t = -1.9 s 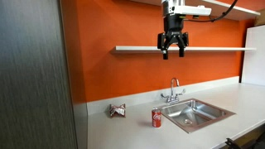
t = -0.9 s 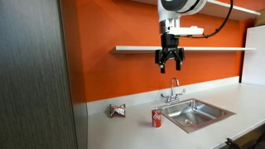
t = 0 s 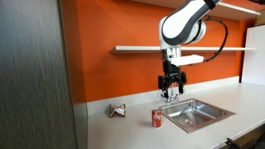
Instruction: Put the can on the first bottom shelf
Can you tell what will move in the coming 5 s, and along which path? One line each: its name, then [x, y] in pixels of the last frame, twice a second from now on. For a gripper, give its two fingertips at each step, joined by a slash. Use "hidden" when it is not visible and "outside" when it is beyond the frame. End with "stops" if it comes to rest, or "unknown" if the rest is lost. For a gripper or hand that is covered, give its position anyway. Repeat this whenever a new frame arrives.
gripper: [180, 93]/[167, 98] [179, 103]/[166, 108] [177, 113]/[165, 119] [175, 118]/[163, 124] [171, 120]/[159, 124] [169, 116]/[157, 120] [167, 113]/[155, 116] [165, 113]/[153, 116] [164, 114]/[152, 116] [162, 115]/[152, 117] [161, 115]/[153, 117]

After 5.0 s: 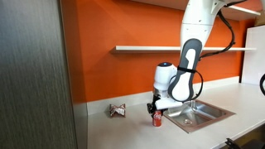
red Coca-Cola can: [157, 117] [158, 118] [158, 117] [159, 110] [158, 101] [160, 91] [160, 75] [161, 59] [157, 40] [154, 27] [151, 25]
gripper: [161, 115]/[153, 117] [161, 115]/[153, 117] [162, 115]/[153, 116] [163, 107]/[154, 109] [162, 100]/[152, 101] [164, 89]/[154, 91] [166, 74]/[156, 75] [166, 57]/[155, 58] [162, 39]/[152, 40] [159, 24]/[149, 25] [154, 23]/[145, 24]

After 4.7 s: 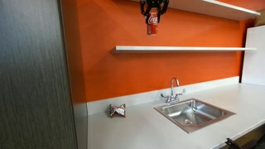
red Coca-Cola can: [152, 24] [149, 27] [146, 30] [144, 33] [143, 35] [143, 38] stops
gripper: [157, 22]/[147, 23] [152, 24]/[143, 26] [149, 28]/[141, 29] [148, 31]/[140, 32] [146, 34]/[138, 35] [147, 36]/[139, 37] [146, 37]/[139, 38] stops

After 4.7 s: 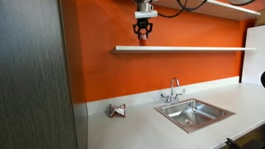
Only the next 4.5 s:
gripper: [147, 38]/[139, 39] [149, 38]/[139, 39] [150, 38]/[139, 40] [149, 38]/[138, 39] [150, 37]/[139, 37] [153, 33]/[141, 34] [158, 33]/[144, 34] [165, 35]/[150, 36] [175, 41]/[159, 42] [183, 47]/[167, 50]

